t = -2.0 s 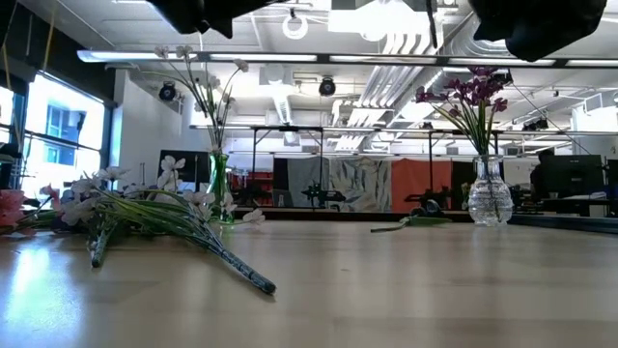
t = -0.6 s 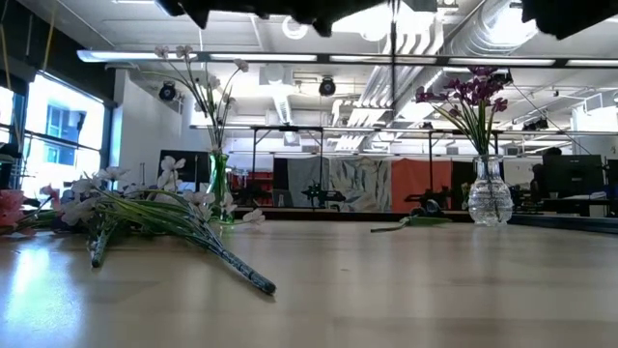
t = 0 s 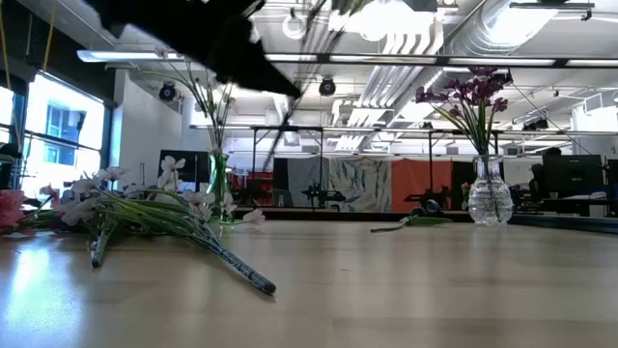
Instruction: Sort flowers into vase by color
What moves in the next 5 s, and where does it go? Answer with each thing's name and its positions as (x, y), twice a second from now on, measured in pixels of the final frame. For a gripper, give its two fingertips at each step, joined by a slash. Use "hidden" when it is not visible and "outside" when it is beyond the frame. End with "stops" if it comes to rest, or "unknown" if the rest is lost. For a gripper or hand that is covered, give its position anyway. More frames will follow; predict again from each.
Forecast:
pink flower bunch: (319, 27) (271, 12) (274, 15) (278, 14) (298, 12) (294, 14) (267, 15) (219, 19) (203, 39) (212, 65) (221, 85)
robot's left gripper: (299, 95)/(299, 95) (277, 30)/(277, 30) outside outside (296, 12)/outside outside outside (220, 65)/(220, 65) (220, 91)/(220, 91) (230, 123)/(230, 123) (214, 132)/(218, 130)
robot's right gripper: outside outside (273, 45)/(282, 55) (280, 60)/(281, 60) (287, 31)/(287, 31) (286, 52)/(286, 52) (284, 68)/(284, 69) (326, 146)/(334, 146) (308, 164)/(318, 165) stops

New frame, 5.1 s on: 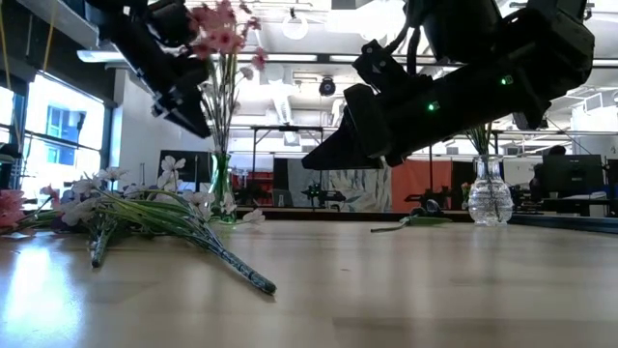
pink flower bunch: (222, 89) (257, 93) (252, 90) stops
pink flower bunch: (17, 209) (17, 209) (17, 209) (17, 209) (17, 209) (17, 209) (17, 211) (21, 210) (29, 169) hidden hidden
white flower bunch: (164, 218) (164, 218) (164, 218) (164, 218) (164, 218) (164, 218) (164, 218) (166, 218) (238, 232) stops
purple flower bunch: (97, 222) (97, 222) (97, 222) (97, 222) (97, 222) (97, 222) (97, 222) (99, 222) (143, 220) stops
robot's left gripper: (205, 137)/(209, 135) (152, 116)/(156, 113) (152, 36)/(153, 28) (89, 49)/(90, 49) outside outside outside outside outside outside (158, 29)/(158, 29)
robot's right gripper: (304, 164)/(313, 165) (323, 149)/(330, 151) (332, 148)/(338, 148) (321, 189)/(326, 186) (313, 173)/(317, 170) (309, 167)/(313, 165) (309, 167)/(312, 166) (309, 167)/(312, 166) (315, 179)/(316, 176) (336, 130)/(328, 135) (300, 37)/(294, 52)

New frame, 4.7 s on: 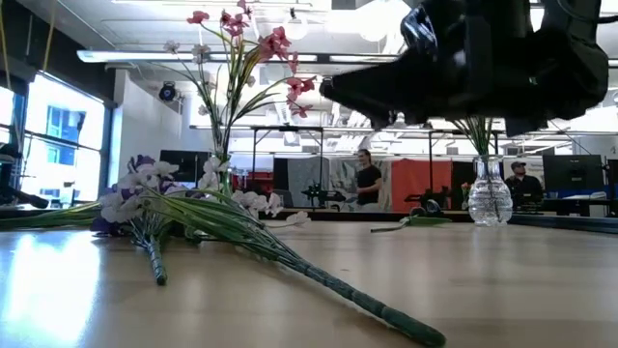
pink flower bunch: hidden hidden (238, 15) (248, 17) (258, 18) (266, 19) (266, 19) (257, 17) (256, 17) (254, 17) (190, 19)
robot's left gripper: outside (190, 55)/(190, 55) outside outside outside (242, 56)/(240, 49) (276, 12)/outside (242, 15)/outside (263, 15)/outside outside (204, 12)/(204, 12)
robot's right gripper: (331, 82)/(323, 91) (287, 45)/(284, 65) outside/(245, 4) (228, 3)/(229, 9) (216, 27)/(216, 27) (250, 62)/(250, 62) (251, 69)/(251, 69) (251, 74)/(251, 74) (249, 73)/(249, 73) (250, 83)/(250, 83) (267, 145)/(275, 147)

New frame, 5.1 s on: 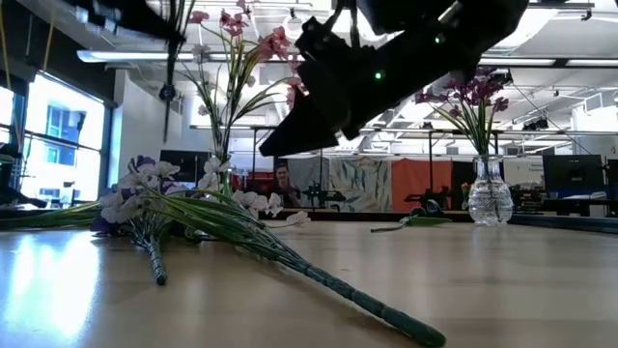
pink flower bunch: (248, 89) (248, 89) (247, 89) (246, 89) (241, 87) (231, 86) (222, 85) (208, 83) (199, 83) (199, 83) (207, 84)
pink flower bunch: (175, 19) (179, 30) (191, 45) (209, 64) (220, 82) (220, 84) (216, 83) (202, 82) (192, 83) stops
green glass vase: (221, 190) (221, 190) (221, 190) (221, 190) (220, 190) (212, 190) (203, 189) (190, 187) stops
sparse white flower sprig: (212, 112) (212, 112) (212, 112) (212, 112) (212, 112) (205, 112) (198, 111) (185, 110) stops
robot's left gripper: (187, 37)/(187, 37) (197, 53)/(198, 53) (209, 67)/(209, 67) (226, 94)/(226, 94) (229, 126)/(229, 126) (226, 142)/(232, 139) (212, 127)/(217, 124) (192, 128)/(199, 124) (159, 123)/(166, 119) (121, 140)/(131, 139) (164, 171)/(176, 169)
robot's right gripper: (263, 151)/(273, 152) (232, 145)/(243, 148) (233, 147)/(243, 150) (232, 147)/(242, 150) (233, 150)/(243, 153) (234, 152)/(244, 154) (236, 157)/(246, 159) stops

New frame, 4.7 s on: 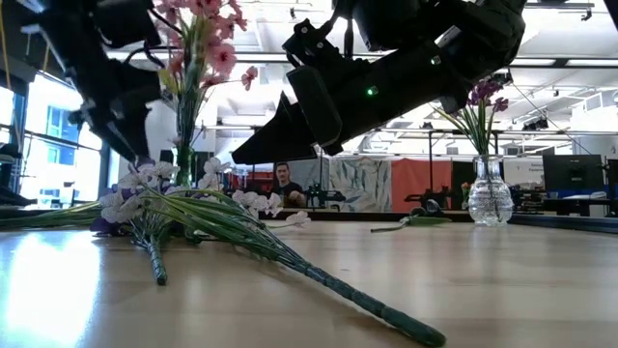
pink flower bunch: (201, 83) (211, 84) (221, 85) (237, 87) (251, 90) stops
pink flower bunch: (192, 83) (196, 86) (199, 88) (212, 91) (231, 93) (236, 93) stops
white flower bunch: (238, 232) (238, 232) (238, 232) (238, 232) (238, 232) (238, 232) (238, 232) (238, 232) (243, 223) (362, 203) (374, 183)
purple flower bunch: (143, 217) (143, 217) (143, 217) (143, 217) (143, 217) (143, 217) (143, 217) (143, 217) (143, 221) (237, 221) (242, 221)
green glass vase: (183, 187) (189, 187) (194, 187) (207, 188) (224, 189) (229, 190) stops
sparse white flower sprig: (178, 110) (182, 110) (186, 109) (198, 109) (213, 109) stops
robot's left gripper: (134, 158)/(146, 157) (173, 173)/(185, 170) (186, 173)/(195, 171) (210, 176)/(216, 174) (228, 179)/(234, 179) (208, 164)/(215, 163) (193, 126)/(194, 120) (180, 142)/(184, 138) (192, 159)/(195, 154) (187, 141)/(189, 136) (206, 140)/(209, 137)
robot's right gripper: (237, 157)/(246, 159) (237, 157)/(246, 159) (238, 158)/(248, 159) (295, 162)/(300, 158) (348, 205)/(347, 196) (391, 157)/(393, 156) (376, 100)/(369, 116) (268, 194)/(284, 207) (284, 255)/(291, 253) (386, 195)/(387, 196) (423, 222)/(425, 228)

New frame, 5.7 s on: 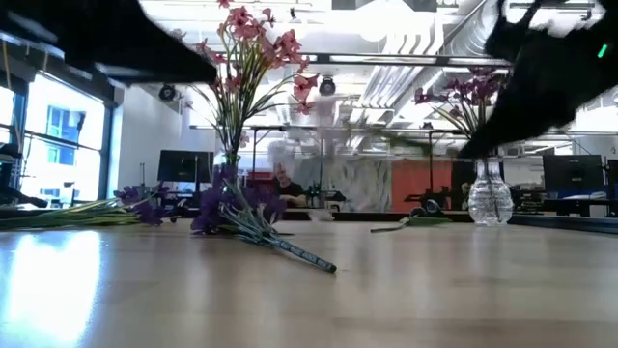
white flower bunch: (391, 155) (454, 35) (440, 6) hidden hidden (189, 24) (197, 31) (211, 46) (228, 69) (230, 82) (228, 91)
robot's left gripper: (217, 78)/(217, 75) (226, 70)/(224, 65) outside outside outside (207, 95)/(207, 95) (223, 79)/(223, 79) (225, 98)/(225, 98) (235, 122)/(235, 122) (230, 138)/(230, 138) (229, 157)/(231, 156)
robot's right gripper: (457, 154)/(457, 154) outside outside outside outside outside (357, 81)/(357, 92) (351, 69)/(350, 81) stops

